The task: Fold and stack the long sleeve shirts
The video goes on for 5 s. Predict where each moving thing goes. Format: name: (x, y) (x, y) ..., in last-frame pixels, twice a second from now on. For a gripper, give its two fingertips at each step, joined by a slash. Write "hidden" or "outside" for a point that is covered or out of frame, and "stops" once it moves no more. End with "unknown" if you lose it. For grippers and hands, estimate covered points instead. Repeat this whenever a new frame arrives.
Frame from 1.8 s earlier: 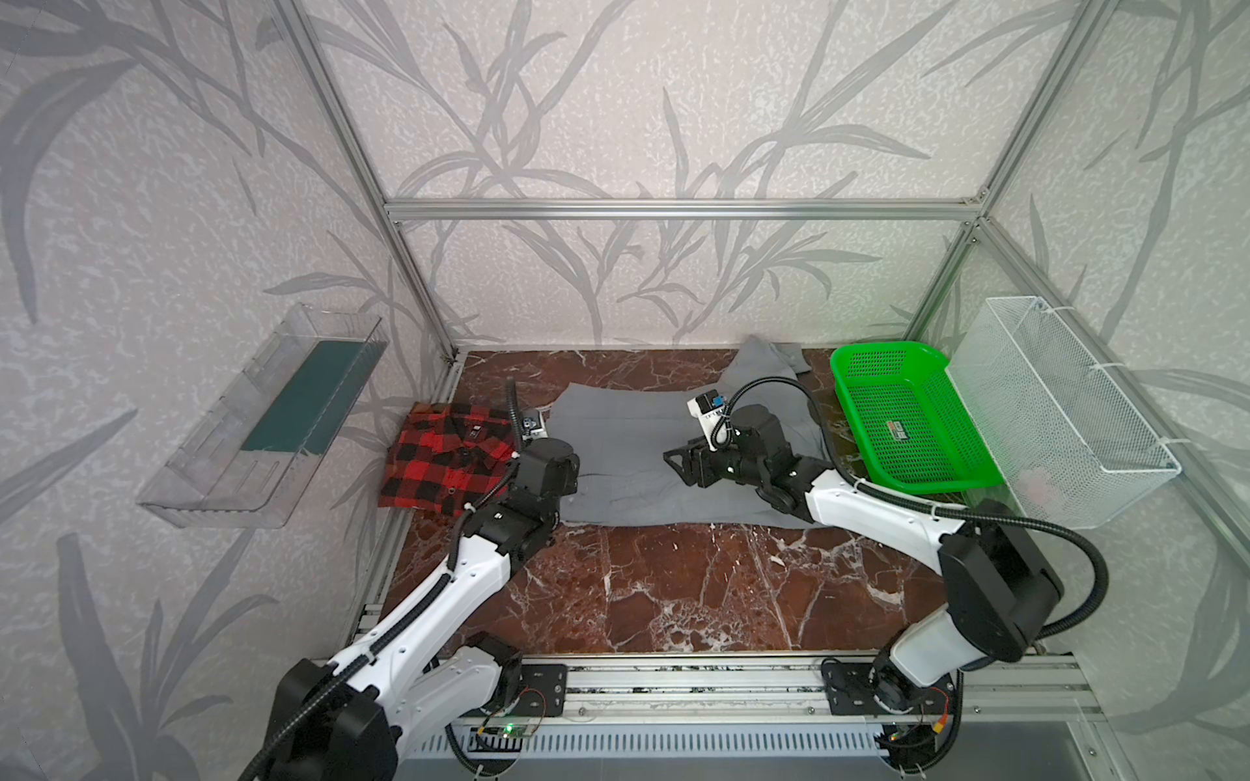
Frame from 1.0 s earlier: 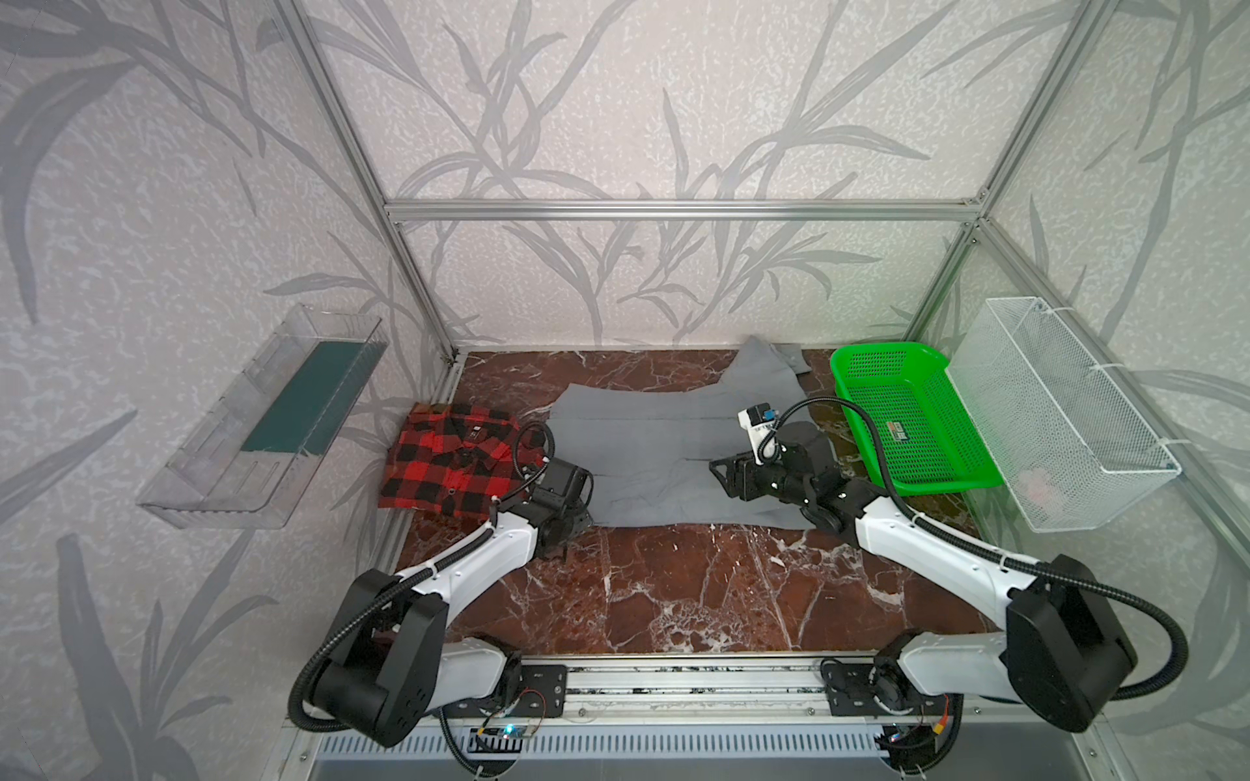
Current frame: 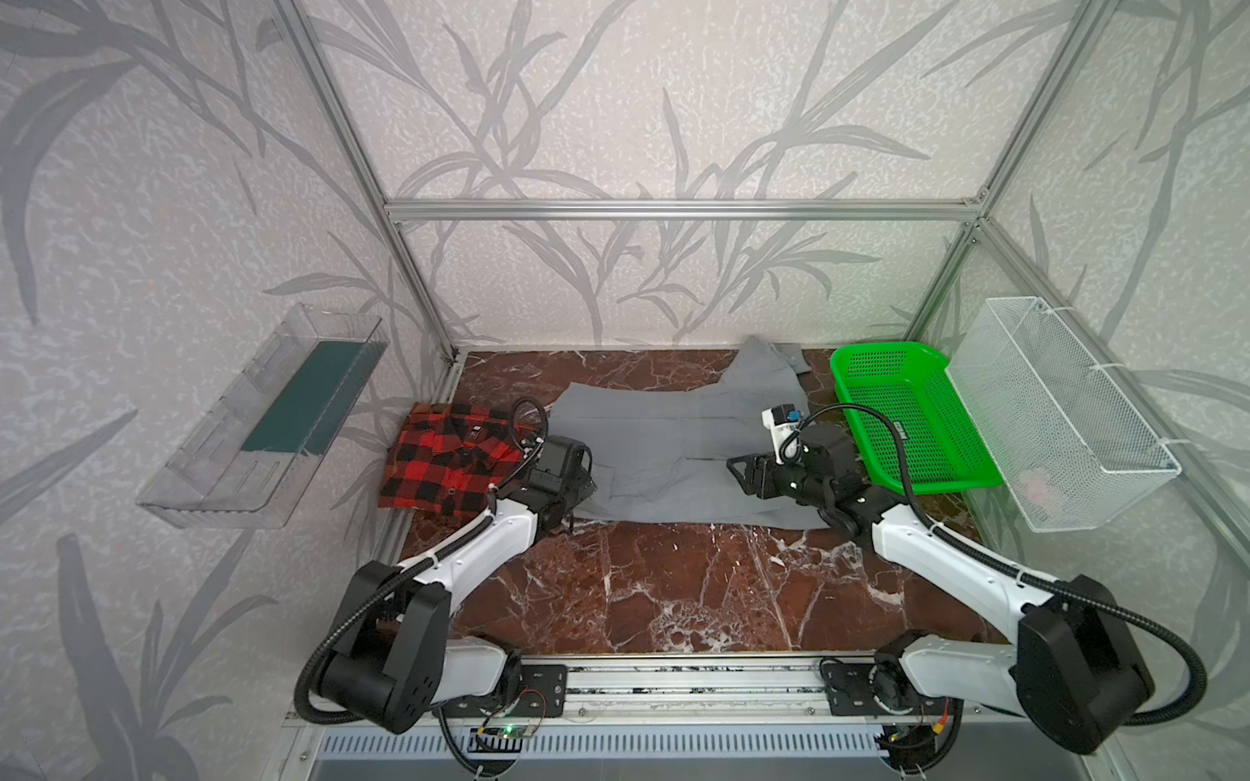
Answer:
gray long sleeve shirt: (691, 451) (691, 451) (691, 451) (692, 451) (694, 452) (697, 461) (695, 490) (693, 519) stops
robot's left gripper: (575, 482)/(575, 482) (580, 429)/(580, 429) (575, 467)/(575, 467) (559, 479)/(575, 468) (574, 483)/(592, 473) (584, 517)/(600, 510) (565, 571)/(584, 563) (543, 512)/(594, 493) (522, 477)/(570, 459) (532, 479)/(577, 466) (539, 491)/(581, 478)
robot's right gripper: (729, 463)/(751, 459) (748, 465)/(766, 471) (752, 468)/(762, 473) (777, 482)/(787, 488) (784, 487)/(795, 492) (790, 518)/(800, 522) (817, 571)/(833, 577) (776, 426)/(810, 434) (736, 382)/(765, 391) (729, 378)/(738, 381) (753, 380)/(753, 380)

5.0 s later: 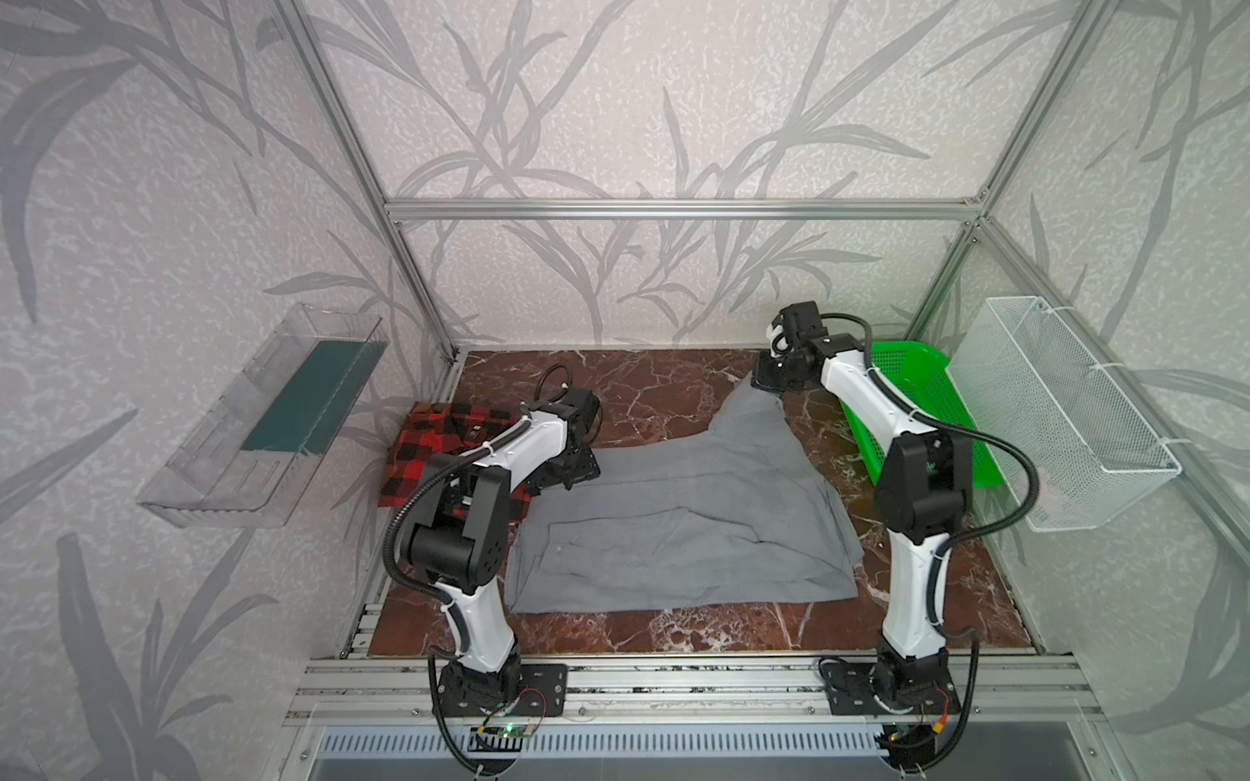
gray long sleeve shirt: (693, 519) (688, 526) (688, 531) (689, 538) (689, 542) (689, 544) (689, 546) (689, 547) stops
robot's left gripper: (539, 491)/(581, 478) (535, 461)/(576, 446) (542, 455)/(580, 441) (546, 452)/(584, 440) (567, 444)/(605, 434) (573, 449)/(600, 445) (573, 455)/(584, 454) (571, 458)/(571, 458) (556, 478)/(556, 478) (559, 512)/(561, 511) (522, 525)/(550, 508)
robot's right gripper: (753, 380)/(753, 380) (745, 451)/(745, 451) (796, 451)/(797, 451) (793, 473)/(793, 473) (787, 484)/(787, 484) (791, 482)/(791, 482) (791, 481)/(792, 481) (791, 481)/(791, 481) (791, 482)/(791, 482) (803, 494)/(803, 494) (778, 513)/(780, 512)

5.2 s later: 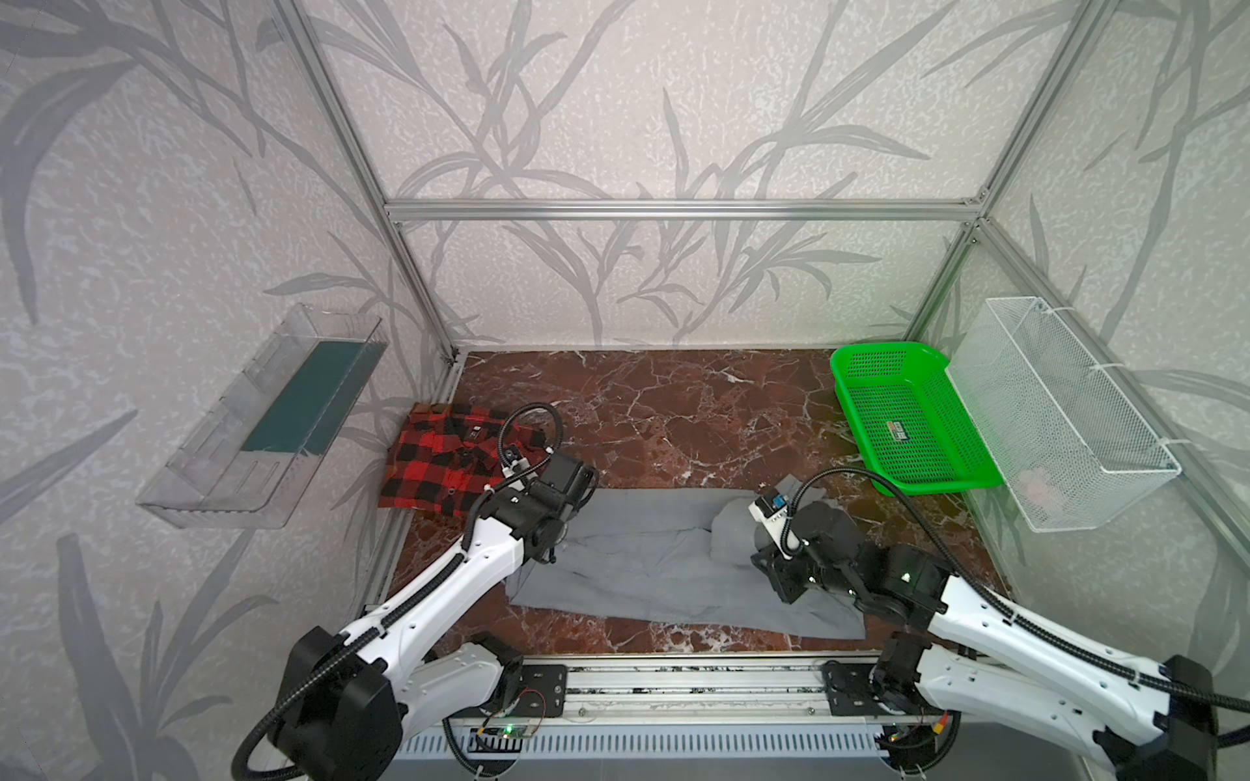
robot's left gripper: (519, 515)/(554, 495) (514, 487)/(567, 470) (502, 489)/(557, 478) (496, 491)/(551, 477) (493, 490)/(547, 474) (495, 487)/(549, 471) (496, 481)/(550, 471) (489, 482)/(544, 470) (482, 484)/(538, 470) (481, 494)/(537, 481) (492, 509)/(546, 494)
robot's right gripper: (755, 558)/(761, 554) (778, 539)/(809, 534) (794, 504)/(816, 514) (794, 498)/(794, 498) (768, 500)/(768, 500) (751, 533)/(751, 533) (662, 497)/(662, 497) (606, 515)/(606, 515) (586, 530)/(586, 530) (585, 527)/(595, 519) (577, 499)/(593, 488)

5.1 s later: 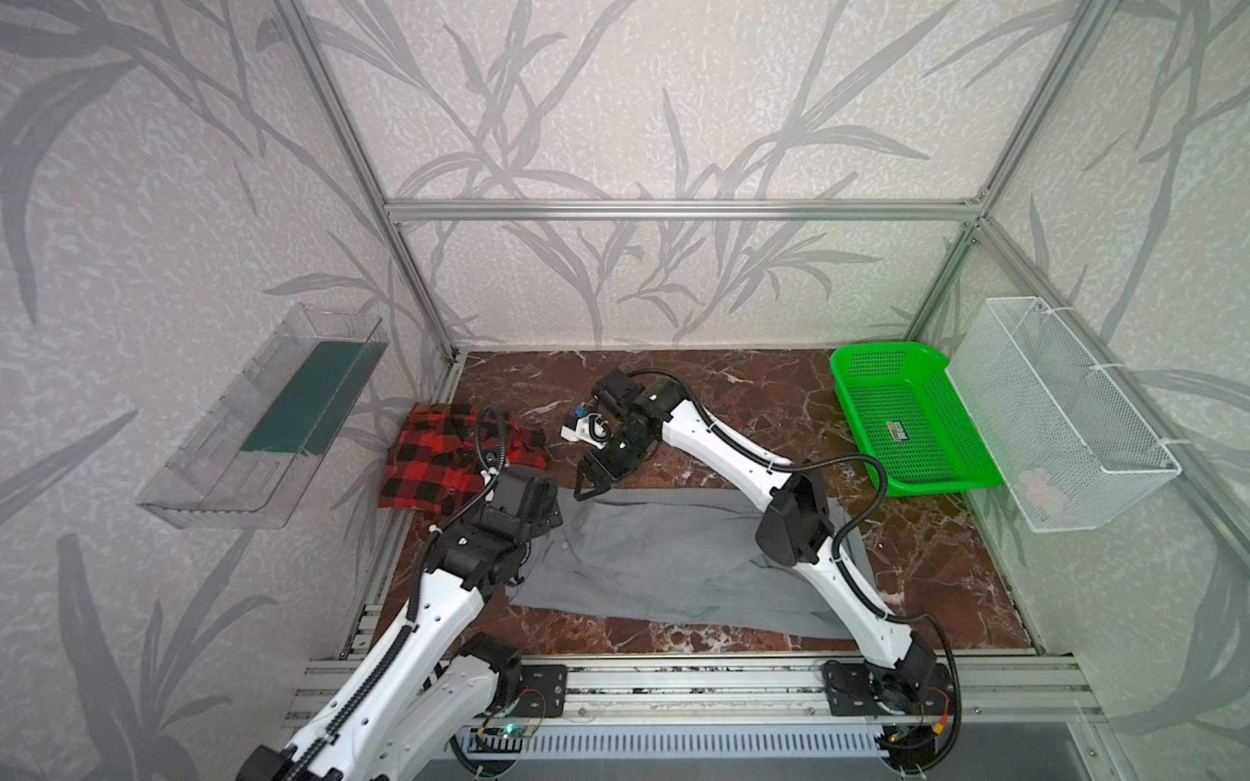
gray long sleeve shirt: (689, 558) (689, 558) (689, 558) (689, 558) (689, 558) (689, 556) (689, 535) (689, 510) (691, 508) (697, 505) (709, 501)
robot's left gripper: (489, 514)/(542, 496) (469, 520)/(525, 500) (461, 521)/(518, 500) (465, 521)/(522, 502) (494, 521)/(547, 505) (525, 526)/(574, 507) (541, 559)/(587, 539) (563, 592)/(612, 571) (569, 561)/(620, 543) (536, 540)/(586, 523) (546, 563)/(595, 546)
robot's right gripper: (577, 499)/(593, 489) (587, 520)/(598, 514) (569, 541)/(569, 541) (577, 523)/(585, 517) (706, 470)/(717, 472) (767, 533)/(779, 540) (760, 485)/(771, 492) (713, 423)/(722, 427) (708, 433)/(720, 434) (676, 541)/(687, 541) (747, 515)/(758, 516)

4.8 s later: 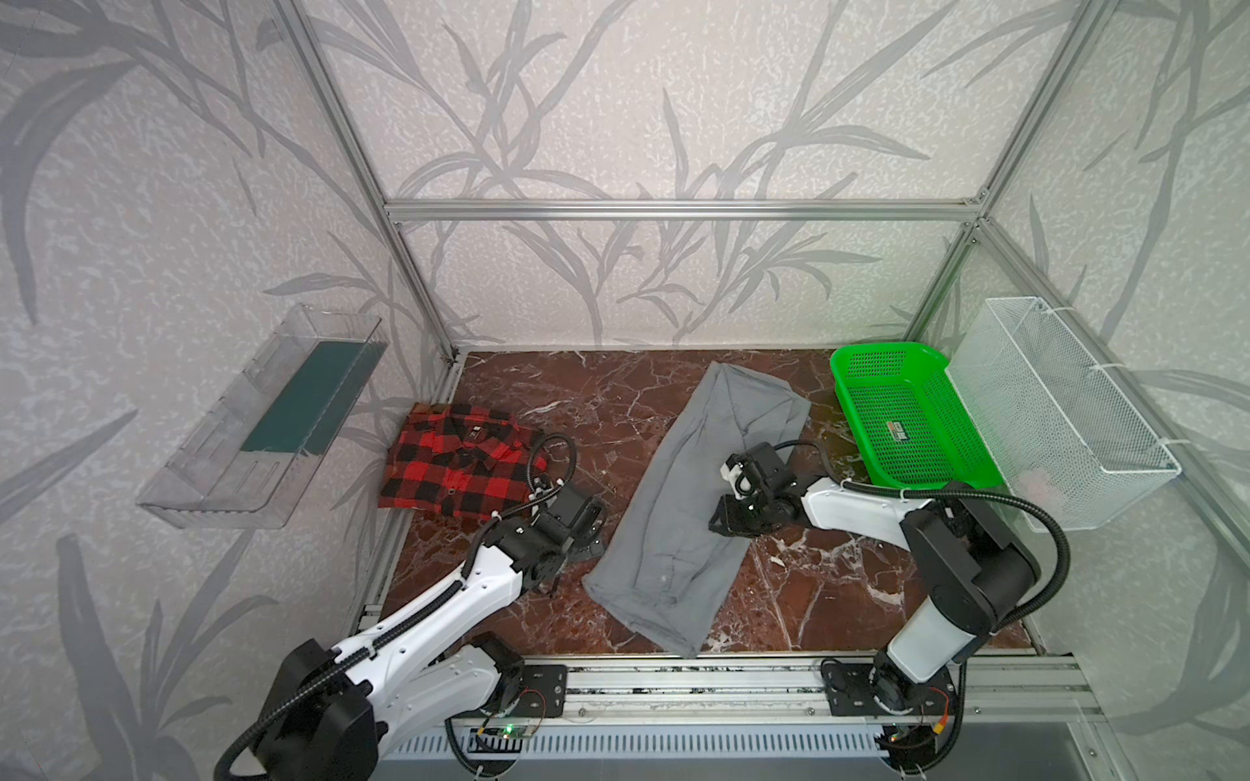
gray long sleeve shirt: (703, 502) (718, 501) (730, 500) (730, 499) (730, 498) (734, 492) (739, 473) (740, 455) stops
robot's left gripper: (538, 549)/(588, 533) (579, 572)/(625, 557) (629, 578)/(666, 568) (649, 593)/(672, 588) (657, 597)/(667, 595) (672, 585)/(672, 585) (683, 536)/(684, 536) (688, 485)/(688, 484) (703, 457)/(703, 457) (703, 435)/(712, 428) (681, 421)/(707, 404)
robot's right gripper: (711, 526)/(722, 527) (766, 510)/(787, 512) (761, 607)/(783, 611) (756, 633)/(777, 640) (756, 634)/(758, 635) (767, 614)/(767, 614) (790, 559)/(790, 559) (792, 518)/(792, 518) (790, 488)/(790, 489) (780, 472)/(780, 472) (784, 448)/(796, 460)

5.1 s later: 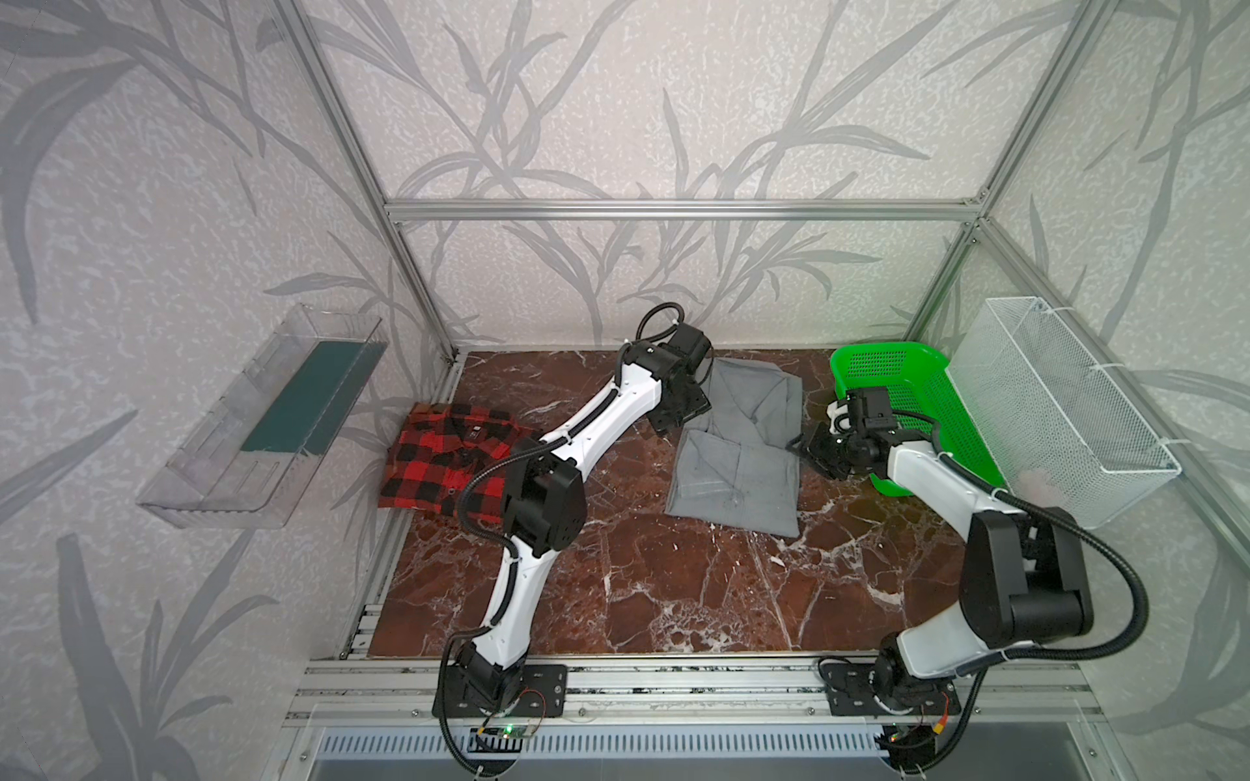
gray long sleeve shirt: (738, 447) (738, 447) (738, 447) (738, 447) (738, 447) (738, 447) (730, 458) (716, 479) stops
robot's left gripper: (672, 428)/(699, 412) (652, 480)/(682, 466) (681, 491)/(710, 480) (701, 469)/(722, 460) (717, 435)/(743, 424) (669, 405)/(699, 397) (596, 470)/(632, 465) (558, 539)/(600, 529) (592, 558)/(635, 540) (621, 544)/(655, 523) (642, 539)/(665, 519)
robot's right gripper: (787, 446)/(801, 458) (738, 464)/(756, 468) (745, 476)/(763, 480) (750, 488)/(768, 493) (755, 487)/(773, 493) (762, 492)/(776, 496) (709, 538)/(720, 540) (660, 502)/(674, 502) (693, 494)/(703, 495) (690, 497)/(698, 498) (683, 502)/(690, 503)

